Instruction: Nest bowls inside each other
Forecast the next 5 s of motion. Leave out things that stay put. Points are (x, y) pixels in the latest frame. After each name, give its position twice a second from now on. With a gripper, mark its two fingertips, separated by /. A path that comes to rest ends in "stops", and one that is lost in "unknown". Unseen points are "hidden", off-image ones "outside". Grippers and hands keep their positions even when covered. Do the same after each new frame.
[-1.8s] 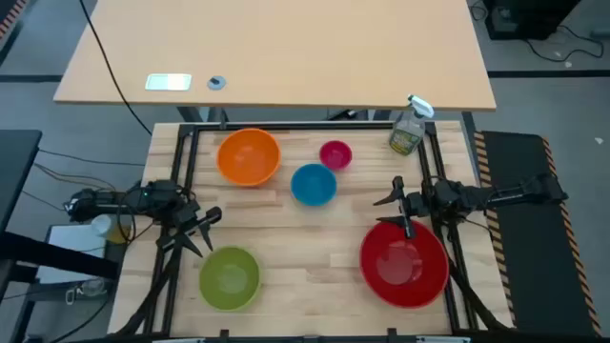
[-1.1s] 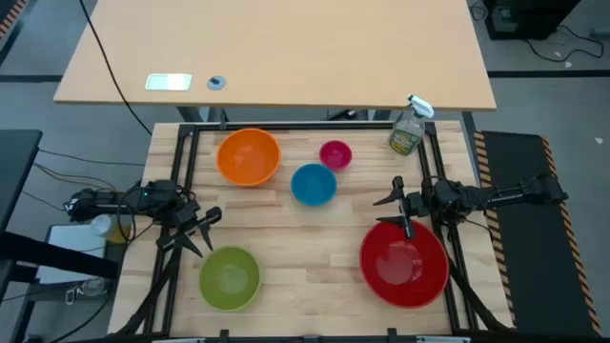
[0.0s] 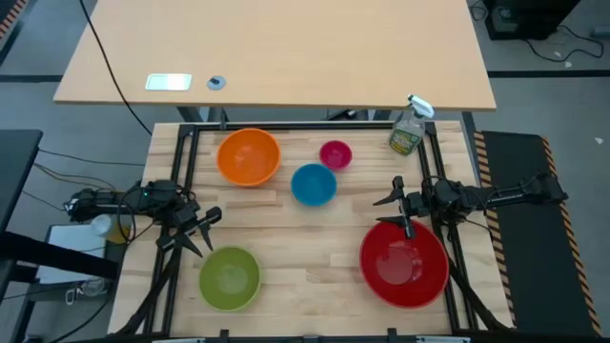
robot's left gripper: (211, 252)/(202, 257) (228, 226)/(222, 234) (208, 202)/(203, 213) (201, 197)/(196, 207) (202, 155)/(199, 160) (214, 152)/(215, 156) (215, 149)/(218, 154) (220, 155)/(221, 161) (233, 165)/(235, 170) (227, 162)/(231, 165) (218, 156)/(225, 159)
robot's right gripper: (376, 218)/(373, 205) (375, 215)/(373, 202) (423, 157)/(421, 147) (422, 140)/(420, 136) (424, 135)/(419, 135) (398, 135)/(398, 134) (367, 133)/(370, 131) (332, 146)/(339, 142) (312, 150)/(321, 144) (280, 150)/(288, 144) (274, 150)/(283, 144)

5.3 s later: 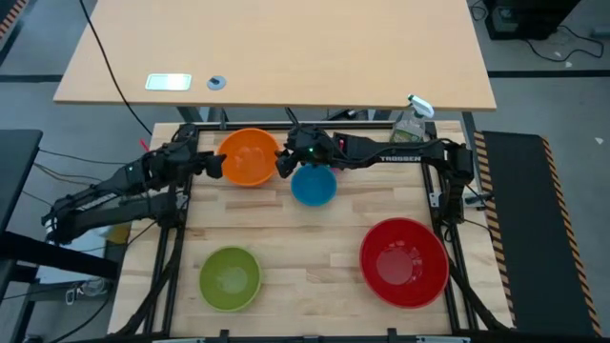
orange bowl: (248, 157) (248, 157) (248, 157) (248, 157) (247, 163) (245, 171) (254, 169) (278, 167) (318, 187) (346, 208) (340, 201)
robot's left gripper: (215, 152)/(226, 155) (213, 156)/(226, 157) (212, 156)/(225, 157) (217, 160)/(229, 161) (221, 167)/(226, 168) (224, 167)/(224, 167) (232, 161)/(232, 161) (261, 153)/(261, 153) (303, 168)/(303, 168) (330, 188)/(330, 189) (320, 179)/(320, 180)
robot's right gripper: (276, 153)/(284, 146) (284, 157)/(292, 150) (287, 158)/(296, 150) (285, 156)/(293, 149) (283, 155)/(291, 148) (282, 158)/(290, 150) (295, 158)/(302, 151) (336, 153)/(344, 146) (377, 166)/(385, 159) (395, 179)/(402, 172) (372, 182)/(379, 174)

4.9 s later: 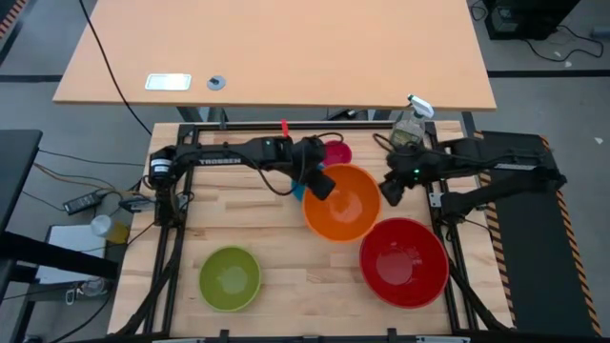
orange bowl: (341, 202) (336, 196) (338, 197) (342, 200) (348, 200) (365, 208) (401, 254) (400, 258) stops
robot's left gripper: (323, 180)/(323, 181) (316, 176)/(316, 176) (317, 176)/(317, 176) (321, 175)/(322, 176) (321, 167)/(329, 175) (327, 160)/(334, 173) (317, 167)/(321, 182) (309, 171)/(314, 184) stops
robot's right gripper: (377, 186)/(384, 178) (372, 170)/(380, 161) (360, 177)/(367, 168) (363, 175)/(363, 175) (364, 177)/(364, 177) (380, 176)/(380, 176) (399, 224)/(399, 224) (400, 226)/(400, 225) (400, 228)/(400, 224) (403, 230)/(404, 220) (410, 232)/(412, 217)

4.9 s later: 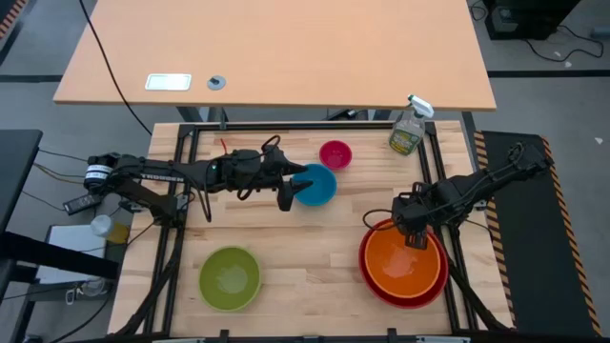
green bowl: (230, 278) (230, 278) (230, 278) (230, 278) (230, 278) (230, 278) (231, 278) (232, 278) (234, 278) (259, 261) (284, 244)
robot's left gripper: (308, 168)/(313, 181) (304, 162)/(309, 174) (294, 154)/(301, 162) (282, 181)/(289, 187) (226, 238)/(225, 249) (224, 241)/(225, 253) (225, 246)/(227, 257) (227, 251)/(228, 254) (228, 252)/(228, 252) (239, 246)/(239, 246) (263, 224)/(263, 225)
robot's right gripper: (408, 229)/(410, 215) (413, 227)/(417, 205) (393, 200)/(402, 180) (360, 186)/(370, 170) (356, 183)/(366, 166) (352, 181)/(361, 164) (352, 182)/(361, 165) (352, 182)/(361, 165) (353, 182)/(362, 166) (356, 179)/(365, 163) (362, 177)/(373, 162)

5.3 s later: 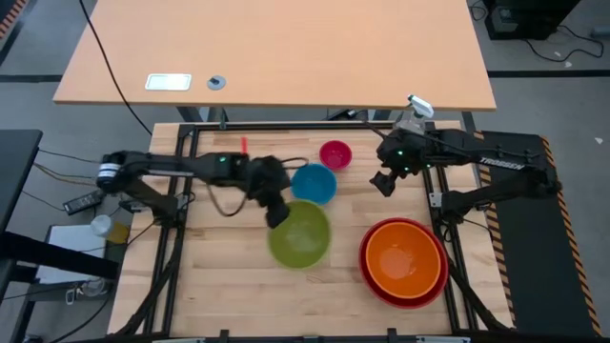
green bowl: (299, 233) (356, 231) (390, 236) (392, 253) (393, 257) stops
blue bowl: (314, 185) (314, 185) (314, 185) (314, 185) (314, 185) (314, 185) (314, 185) (314, 185) (312, 189) (309, 196) (316, 204)
robot's left gripper: (289, 211)/(289, 211) (344, 206)/(344, 206) (377, 211)/(377, 212) (381, 227)/(381, 228) (380, 225)/(381, 232) (370, 206)/(373, 220) (310, 159)/(315, 167) (297, 160)/(305, 167) (298, 170)/(304, 178) (298, 182)/(299, 184) (304, 184)/(304, 184)
robot's right gripper: (370, 182)/(381, 167) (388, 157)/(402, 145) (396, 129)/(413, 120) (394, 129)/(412, 121) (391, 136)/(406, 127) (391, 142)/(406, 133) (391, 145)/(406, 136) (385, 145)/(401, 135) (382, 144)/(397, 134) (381, 144)/(397, 135) (380, 148)/(395, 138)

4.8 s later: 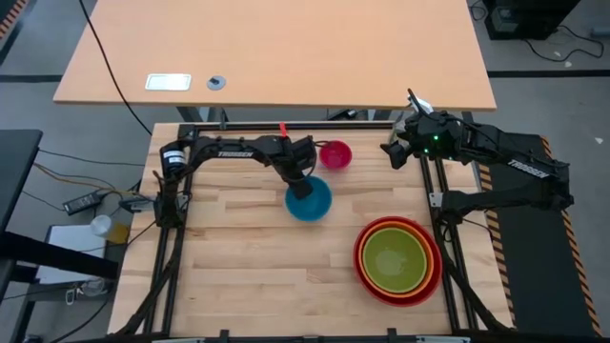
blue bowl: (308, 198) (333, 215) (376, 238) (390, 258) (392, 263) stops
robot's left gripper: (300, 182)/(300, 183) (327, 192)/(327, 192) (372, 217)/(372, 217) (387, 236)/(387, 237) (382, 228)/(384, 240) (353, 170)/(355, 177) (324, 146)/(332, 152) (325, 156)/(333, 163) (322, 140)/(330, 146) (316, 138)/(325, 143) (317, 153)/(324, 158)
robot's right gripper: (381, 146)/(396, 136) (384, 153)/(398, 142) (395, 133)/(410, 125) (393, 131)/(407, 123) (390, 138)/(404, 130) (395, 142)/(409, 134) (385, 145)/(399, 136) stops

